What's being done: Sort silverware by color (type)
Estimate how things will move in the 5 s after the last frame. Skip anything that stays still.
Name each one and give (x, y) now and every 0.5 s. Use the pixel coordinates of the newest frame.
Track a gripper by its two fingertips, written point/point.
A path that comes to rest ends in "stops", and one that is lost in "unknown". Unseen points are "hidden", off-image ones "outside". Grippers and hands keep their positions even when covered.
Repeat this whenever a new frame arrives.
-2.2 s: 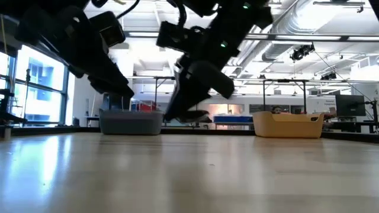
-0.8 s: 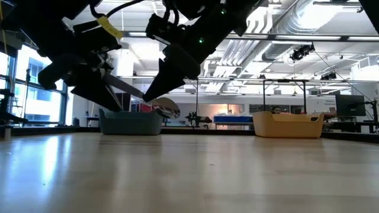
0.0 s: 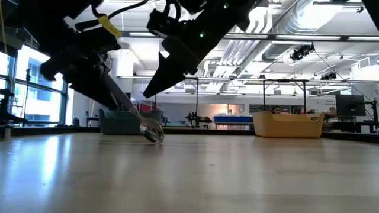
metal spoon with purple-gray handle: (134, 110) (142, 117) (154, 130) (163, 140) (163, 140) (163, 137) (159, 126) (154, 115) (165, 121) (181, 135) (182, 135)
robot's left gripper: (117, 108)/(117, 108) (126, 95)/(126, 95) (126, 95)/(126, 95) (122, 104)/(122, 104) (127, 117)/(125, 117) (156, 126)/(153, 127) (169, 141)/(168, 144) (163, 133)/(162, 133) (140, 92)/(140, 92) (146, 93)/(146, 92) (173, 111)/(172, 112)
robot's right gripper: (146, 96)/(149, 94) (131, 95)/(136, 96) (139, 111)/(141, 112) (170, 132)/(173, 131) (167, 130)/(169, 130) (194, 115)/(195, 114) (206, 122)/(206, 122) (210, 48)/(212, 51) (208, 33)/(209, 37) stops

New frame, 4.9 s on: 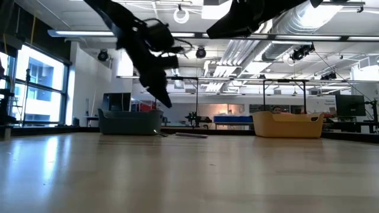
metal spoon with purple-gray handle: (182, 135) (182, 135) (182, 135) (180, 132) (164, 100) (140, 90) (137, 107) hidden hidden hidden hidden
robot's left gripper: (170, 106)/(170, 106) (180, 126)/(177, 127) (174, 135)/(172, 136) (170, 135)/(169, 135) (164, 101)/(164, 101) (135, 90)/(135, 90) (135, 109)/(135, 109) (135, 120)/(135, 120) (140, 108)/(141, 108) (145, 74)/(145, 74) (129, 48)/(129, 48)
robot's right gripper: (208, 33)/(209, 36) (209, 36)/(210, 39) (209, 37)/(210, 39) (209, 37)/(210, 39) (210, 38)/(211, 40) (210, 37)/(210, 40) (210, 37)/(210, 40) (209, 34)/(209, 37) (209, 38)/(208, 39) (241, 48)/(241, 48) (284, 47)/(284, 47)

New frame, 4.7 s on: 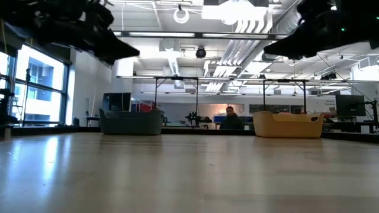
robot's left gripper: (140, 54)/(140, 54) (126, 43)/(126, 43) (110, 45)/(110, 45) (101, 46)/(101, 46) (101, 55)/(101, 55) stops
robot's right gripper: (261, 51)/(261, 51) (293, 49)/(293, 49) (295, 52)/(295, 52) (289, 58)/(289, 58) (287, 66)/(287, 66) stops

